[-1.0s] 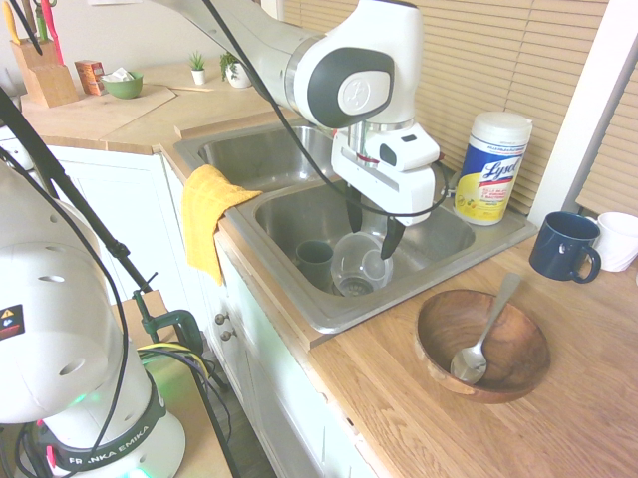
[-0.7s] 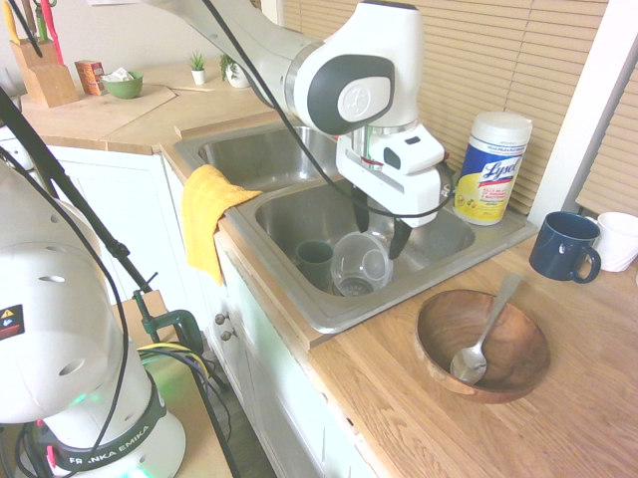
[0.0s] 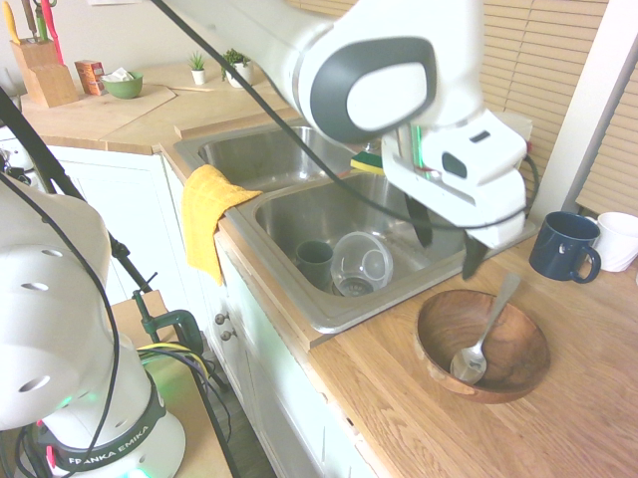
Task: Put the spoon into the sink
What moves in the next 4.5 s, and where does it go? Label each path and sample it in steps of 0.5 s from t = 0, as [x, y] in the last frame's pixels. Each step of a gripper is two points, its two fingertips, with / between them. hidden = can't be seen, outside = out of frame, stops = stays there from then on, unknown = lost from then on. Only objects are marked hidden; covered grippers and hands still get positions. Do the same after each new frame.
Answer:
metal spoon: [483, 335] [483, 335] [483, 335] [483, 336] [482, 338] [492, 320] [457, 277] [372, 232] [335, 264] [333, 289]
gripper: [470, 271]/[429, 241] [502, 321]/[457, 292] [506, 333]/[465, 306] [501, 331]/[480, 316] [498, 327]/[494, 323] [510, 319]/[510, 319] [504, 236]/[504, 236] [385, 202]/[385, 202] [344, 249]/[344, 249] [342, 278]/[342, 278]

